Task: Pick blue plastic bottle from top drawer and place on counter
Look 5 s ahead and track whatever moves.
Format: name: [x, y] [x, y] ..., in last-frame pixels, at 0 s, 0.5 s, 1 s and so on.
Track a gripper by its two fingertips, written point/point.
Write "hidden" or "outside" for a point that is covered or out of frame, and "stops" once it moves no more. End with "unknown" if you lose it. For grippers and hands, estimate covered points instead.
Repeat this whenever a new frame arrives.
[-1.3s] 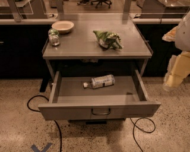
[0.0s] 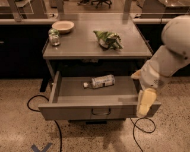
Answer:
robot gripper with yellow fingers: [141, 115]/[132, 77] [130, 121]/[123, 83] [125, 120]/[119, 83] [120, 113]/[114, 76] [117, 108]/[112, 73] [116, 108]/[111, 74] [114, 106]/[108, 73] [111, 105]/[105, 72] [112, 104]/[105, 71] [110, 103]/[105, 69] [112, 105]/[109, 69]

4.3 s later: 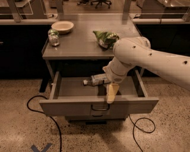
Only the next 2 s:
grey drawer with black handle: [99, 92] [99, 92] [99, 92] [99, 91] [99, 88]
robot gripper with yellow fingers: [109, 102]/[104, 68] [111, 105]/[107, 69] [110, 105]/[106, 70] [106, 103]/[102, 69] [101, 99]/[95, 68]

